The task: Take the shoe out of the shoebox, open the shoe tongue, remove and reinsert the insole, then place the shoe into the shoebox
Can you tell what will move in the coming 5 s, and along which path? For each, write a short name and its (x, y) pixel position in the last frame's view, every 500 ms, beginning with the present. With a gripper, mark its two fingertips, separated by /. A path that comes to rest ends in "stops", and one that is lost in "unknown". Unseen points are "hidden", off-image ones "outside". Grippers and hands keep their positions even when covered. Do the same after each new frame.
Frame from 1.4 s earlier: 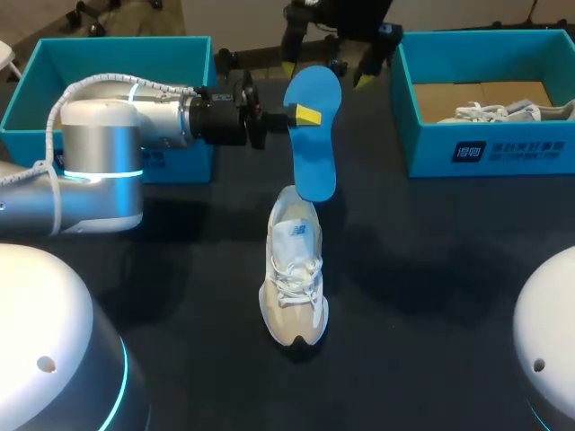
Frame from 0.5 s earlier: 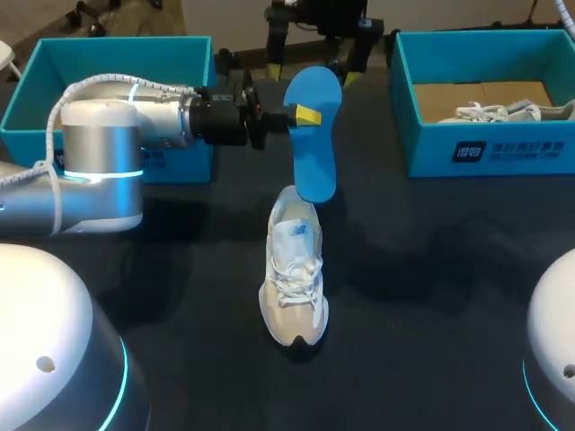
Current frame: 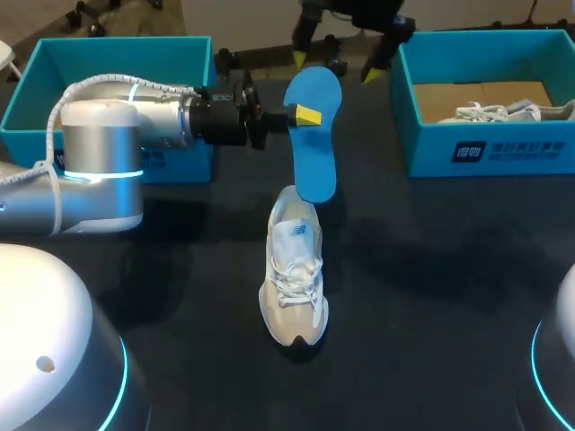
blue and black insole: (313, 133) (313, 133) (313, 133) (313, 134) (313, 134) (313, 135) (313, 135) (308, 123) (303, 110) (302, 102) (300, 108)
robot's left gripper: (320, 121)/(320, 119) (320, 121)/(320, 119) (320, 121)/(320, 119) (320, 121)/(320, 119) (320, 121)/(320, 119) (320, 121)/(320, 119) (320, 121)/(320, 119) (319, 119)/(319, 117) (311, 110)/(311, 109) stops
robot's right gripper: (302, 67)/(360, 79) (334, 70)/(387, 88) (357, 71)/(404, 96) (368, 81)/(406, 111) (372, 94)/(400, 127) (383, 102)/(400, 137) (386, 110)/(396, 146) stops

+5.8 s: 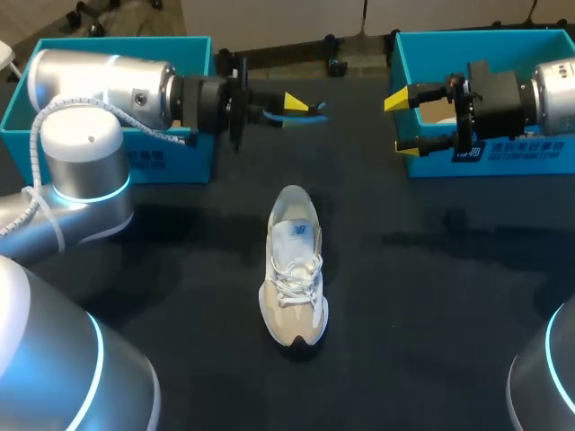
blue and black insole: (296, 116) (298, 124) (301, 124) (311, 120) (324, 119) (331, 118) (331, 120) (333, 120) (335, 112) (336, 104) (334, 102)
robot's left gripper: (307, 110)/(307, 114) (306, 111)/(305, 113) (307, 113)/(307, 116) (319, 109)/(319, 112) (333, 105)/(333, 107) (337, 106)/(337, 109) (338, 102)/(338, 110) (320, 88)/(319, 127) (292, 89)/(289, 137) (279, 101)/(272, 153) (279, 102)/(271, 154)
robot's right gripper: (385, 109)/(395, 145) (385, 109)/(395, 145) (367, 110)/(376, 146) (339, 110)/(349, 145) (328, 118)/(333, 136) (326, 122)/(329, 134) (327, 128)/(327, 130) (330, 127)/(330, 128) (334, 125)/(334, 126) (333, 117)/(333, 118) (330, 116)/(331, 117)

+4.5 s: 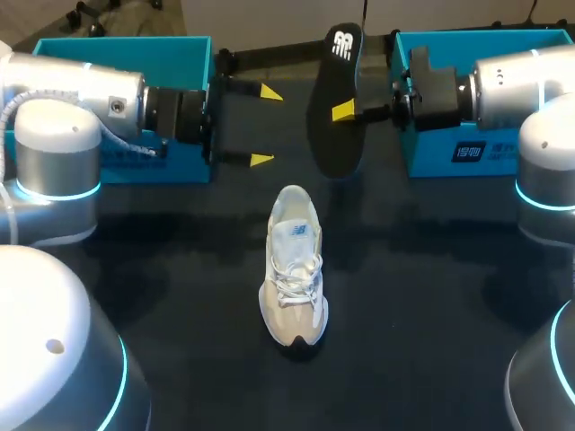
blue and black insole: (336, 104) (334, 102) (332, 96) (331, 87) (324, 90) (315, 97) (310, 100) (305, 111) (298, 127) (299, 135) (299, 143)
robot's left gripper: (279, 101)/(272, 153) (279, 102)/(271, 154) (279, 103)/(271, 154) (275, 123)/(262, 171) (263, 149)/(247, 194) (260, 171)/(245, 215) (255, 185)/(243, 227) (255, 189)/(245, 230) (261, 186)/(252, 227) (263, 182)/(255, 222) (265, 182)/(259, 223)
robot's right gripper: (333, 117)/(333, 118) (330, 116)/(331, 117) (331, 113)/(331, 113) (327, 110)/(328, 110) (326, 112)/(326, 112) (314, 123)/(315, 122) (307, 127)/(307, 127) (302, 139)/(302, 138) (294, 151)/(294, 151) (290, 158)/(290, 157) (292, 162)/(292, 161)

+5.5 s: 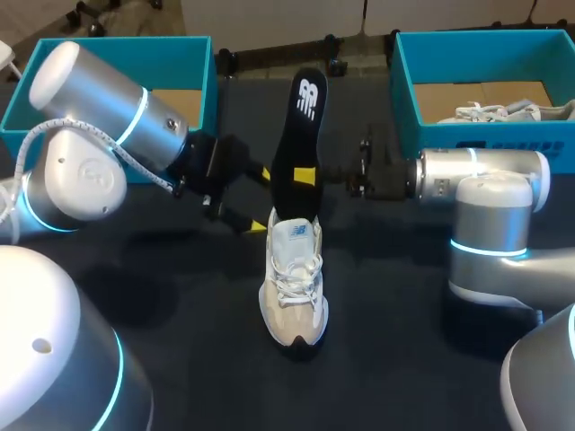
blue and black insole: (299, 151) (300, 150) (299, 152) (297, 154) (295, 158) (295, 165) (294, 174) (292, 183) (292, 194) (291, 205) (292, 204)
robot's right gripper: (294, 174)/(295, 174) (296, 174)/(296, 173) (295, 176)/(295, 175) (293, 176)/(293, 175) (290, 179)/(290, 179) (291, 185)/(291, 184) (292, 193)/(292, 193) (290, 202)/(290, 202) (288, 217)/(288, 217) (288, 222)/(288, 222) (288, 209)/(289, 206)

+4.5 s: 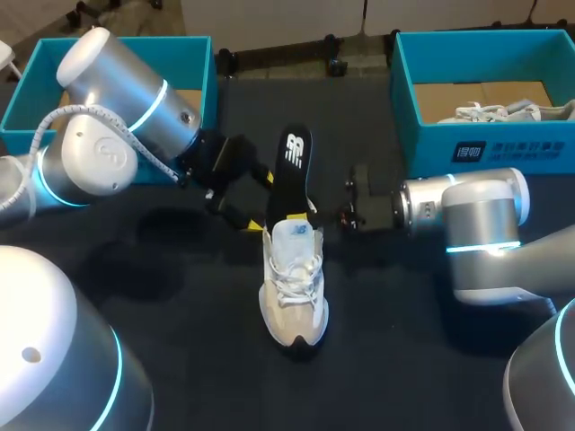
blue and black insole: (291, 205) (292, 204) (293, 202) (293, 207) (294, 216) (294, 220) (292, 221) (293, 231) (293, 237) (293, 240) (293, 245)
robot's right gripper: (288, 222)/(288, 222) (288, 209)/(289, 206) (286, 203)/(287, 200) (291, 212)/(291, 212) (292, 226)/(292, 225) (288, 215)/(290, 212) (287, 211)/(287, 210) (288, 229)/(288, 229) (286, 217)/(287, 214) (286, 212)/(286, 212) (287, 226)/(287, 226)

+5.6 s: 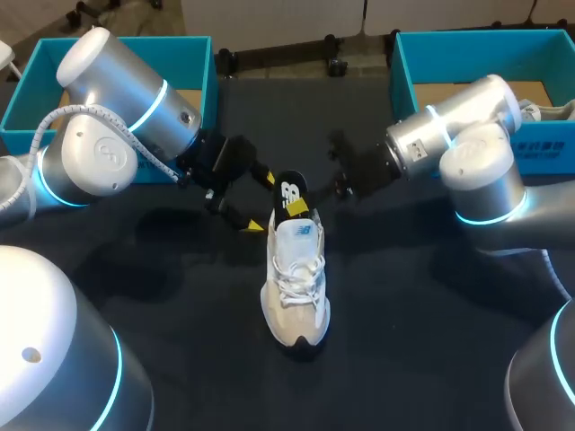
blue and black insole: (294, 246) (294, 256) (294, 260) (294, 260) (294, 265) stops
robot's left gripper: (273, 191)/(260, 228) (273, 191)/(260, 228) (273, 191)/(260, 228) (273, 191)/(260, 228) (273, 191)/(260, 228) (273, 191)/(260, 228) (273, 191)/(260, 228) (273, 191)/(260, 228) (273, 191)/(260, 228) (273, 191)/(260, 228) (265, 184)/(250, 221)
robot's right gripper: (289, 212)/(289, 211) (291, 229)/(291, 229) (290, 234)/(290, 233) (287, 214)/(289, 212) (288, 225)/(288, 225) (285, 230)/(286, 228) (282, 220)/(285, 216) (279, 209)/(283, 204) (284, 193)/(288, 187) (300, 196)/(303, 193) (321, 196)/(321, 196)

